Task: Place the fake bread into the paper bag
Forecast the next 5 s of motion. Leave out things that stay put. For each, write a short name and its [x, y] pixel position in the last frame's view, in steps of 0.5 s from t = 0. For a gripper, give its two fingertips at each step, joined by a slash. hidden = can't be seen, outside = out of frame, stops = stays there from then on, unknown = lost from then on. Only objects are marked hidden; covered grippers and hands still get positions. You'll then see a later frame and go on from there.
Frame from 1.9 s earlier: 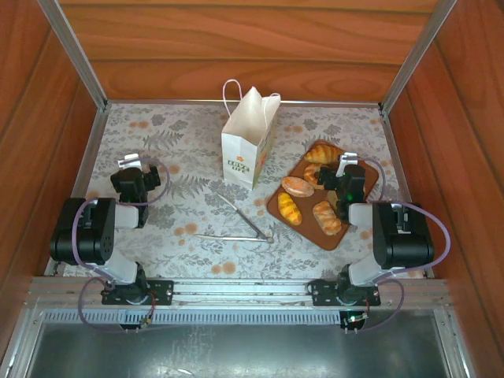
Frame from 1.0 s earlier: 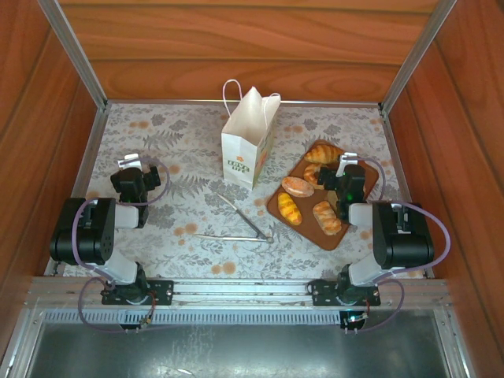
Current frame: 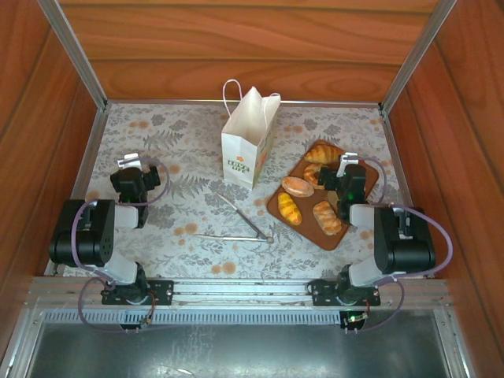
white paper bag: [249, 139] [249, 139] [249, 139] [249, 139] [249, 139] [248, 139] [218, 127] [189, 127] stops
robot's left gripper: [121, 170]/[149, 165] [119, 131]/[150, 126] [165, 108]/[194, 109] [214, 112]/[237, 116] [226, 116]/[238, 118] [233, 114]/[233, 114] [203, 101]/[204, 102] [167, 116]/[168, 116] stops
robot's right gripper: [324, 166]/[350, 169] [334, 154]/[363, 160] [330, 155]/[356, 162] [330, 156]/[357, 164] [330, 156]/[356, 164] [338, 154]/[361, 166] [371, 164]/[386, 185] [372, 178]/[380, 201] [366, 177]/[368, 198] [357, 175]/[358, 197] [365, 175]/[371, 198]

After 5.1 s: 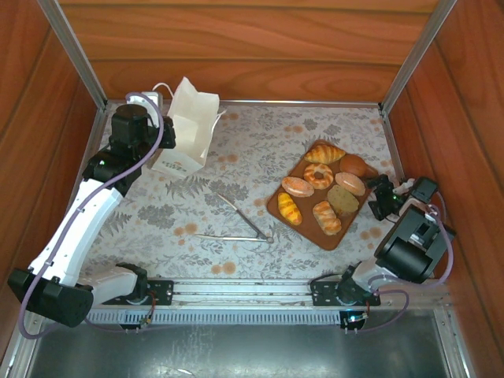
brown tray: [323, 195] [318, 190] [296, 175] [291, 172] [289, 171] stops
metal tongs: [239, 226] [239, 226] [239, 226] [239, 226] [239, 226] [239, 226] [239, 226] [239, 225] [239, 223] [247, 202] [279, 178]
ring-shaped bread: [318, 176] [313, 172] [289, 159] [283, 157] [281, 157] stops
oval sugared bread: [297, 187] [292, 184] [272, 175] [268, 173] stops
yellow striped bread: [289, 208] [285, 206] [271, 197] [268, 196] stops
croissant: [324, 154] [317, 151] [288, 138] [281, 136] [279, 135] stops
striped pastry roll: [327, 217] [323, 214] [308, 196] [305, 193] [304, 192] [303, 191] [302, 191] [302, 191] [302, 191] hidden [302, 191]
brown bread slice: [343, 199] [338, 195] [317, 176] [313, 172] [311, 171] stops
oval sugared bread: [350, 183] [344, 179] [319, 159] [313, 155] [312, 154] stops
round brown bun: [353, 165] [347, 161] [317, 142] [311, 138] [308, 137] stops
robot's left gripper: [167, 118]/[168, 118] [165, 118]/[166, 118] [165, 118]/[165, 118] [161, 120]/[161, 120] [166, 124]/[167, 124] [165, 125]/[165, 125] stops
robot's right gripper: [363, 179]/[369, 202] [352, 179]/[357, 200] [328, 156]/[334, 176] [328, 144]/[340, 161] [271, 184]/[291, 168] [254, 239]/[260, 212] [246, 244]/[254, 219] [241, 242]/[248, 218] [241, 237]/[248, 221] [245, 216]/[254, 204] [274, 187]/[287, 180]

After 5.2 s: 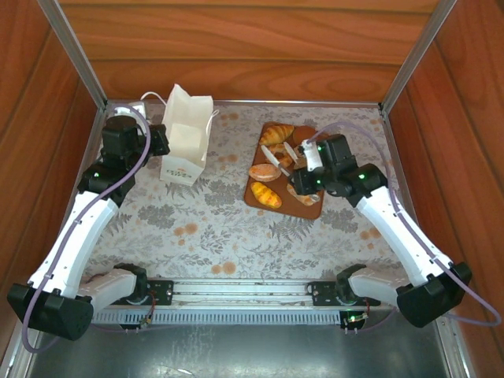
white paper bag: [186, 136] [193, 138] [204, 140] [212, 143] stops
metal tongs: [292, 170] [317, 174] [319, 172] [308, 167] [301, 162] [299, 157] [297, 155] [296, 155] [297, 155] [301, 149] [292, 126]
ring-shaped bread: [279, 156] [279, 156] [279, 156] [279, 156] [279, 156] [279, 156] [279, 156] [279, 156] [280, 157] [282, 147] [266, 115]
robot's left gripper: [163, 126]/[163, 126] [171, 126]/[171, 126] [184, 124]/[184, 124] [191, 128]/[191, 128] stops
robot's right gripper: [288, 180]/[303, 176] [313, 184]/[329, 184] [316, 181]/[330, 182] [302, 175]/[315, 173] [299, 170]/[312, 168] [295, 162]/[306, 159] [297, 164]/[308, 160] [299, 164]/[309, 157] [299, 162]/[306, 157] [306, 156]/[312, 153] [305, 133]/[311, 130]

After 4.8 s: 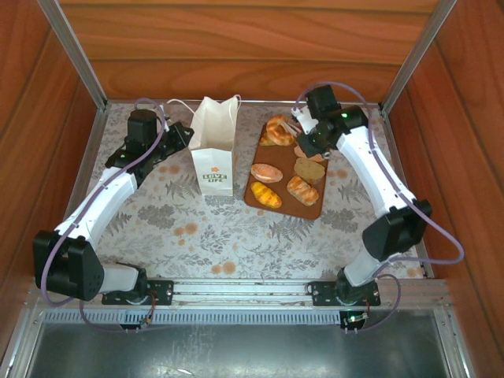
metal tongs: [304, 139] [275, 107] [238, 107] [238, 123] [246, 128] [247, 132] [246, 128] [247, 119] [293, 131] [305, 161] [300, 176]
ring-shaped bread: [281, 131] [243, 91] [203, 90] [205, 108] [215, 115] [217, 122] hidden hidden hidden hidden hidden
robot's left gripper: [192, 131]/[193, 131] [194, 129]/[194, 129] [195, 129]/[196, 129] [195, 129]/[195, 129] [195, 129]/[195, 129] [195, 129]/[195, 129] [194, 129]/[195, 129] [194, 129]/[195, 129] [193, 129]/[193, 129] [190, 129]/[194, 128] [179, 126]/[197, 120]
robot's right gripper: [307, 146]/[313, 143] [288, 114]/[295, 109] [241, 116]/[247, 111] [242, 138]/[248, 134] [253, 140]/[258, 136] [252, 144]/[259, 137] [249, 140]/[258, 132] [251, 133]/[260, 124] [290, 138]/[301, 131] [309, 177]/[319, 170] [306, 190]/[316, 180]

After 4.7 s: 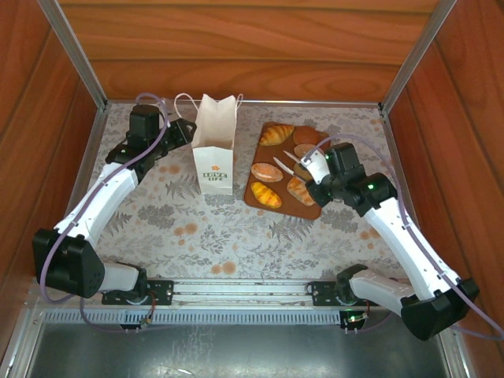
metal tongs: [303, 176] [297, 177] [291, 178] [290, 173] [291, 175] [292, 175] [295, 164] [296, 153] [284, 133] [255, 124] [247, 128]
oval sugared bread: [267, 172] [267, 172] [267, 172] [267, 172] [267, 172] [268, 171] [270, 154] [269, 135] [250, 108] [217, 98] [213, 108]
robot's left gripper: [187, 129]/[196, 125] [174, 124]/[194, 118] [163, 130]/[188, 124] [162, 131]/[187, 125] [162, 132]/[187, 127] [166, 130]/[189, 125] [173, 129]/[194, 124] [186, 128]/[200, 123] [193, 129]/[199, 126] stops
robot's right gripper: [308, 186]/[317, 178] [304, 190]/[313, 178] [298, 189]/[306, 176] [292, 184]/[301, 172] [291, 186]/[300, 175] [293, 185]/[300, 177] [298, 175]/[305, 168] [303, 166]/[311, 158] [298, 148]/[307, 140] [253, 137]/[259, 127] [251, 135]/[258, 127]

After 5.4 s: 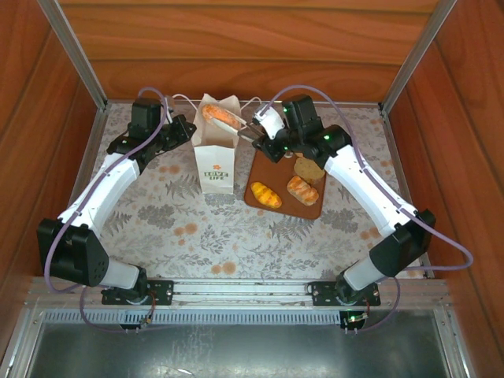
metal tongs: [250, 132] [253, 135] [254, 135] [257, 129] [260, 123] [272, 132] [291, 164] [293, 189] [289, 198] [289, 203] [290, 202]
oval sugared bread: [221, 117] [226, 120] [218, 136] hidden hidden hidden hidden hidden hidden hidden hidden
robot's left gripper: [194, 127]/[195, 127] [194, 127]/[195, 126] [194, 127]/[195, 127] [194, 127]/[195, 127] [192, 129]/[197, 126] [184, 132]/[198, 125] [170, 143]/[191, 131] [166, 146]/[187, 134] stops
robot's right gripper: [254, 145]/[261, 137] [258, 144]/[265, 137] [257, 146]/[267, 136] [256, 145]/[267, 134] [254, 141]/[265, 130] [274, 139]/[287, 127] [297, 181]/[309, 168] [296, 206]/[307, 193] [292, 212]/[302, 200] [291, 215]/[300, 205] [293, 213]/[300, 206]

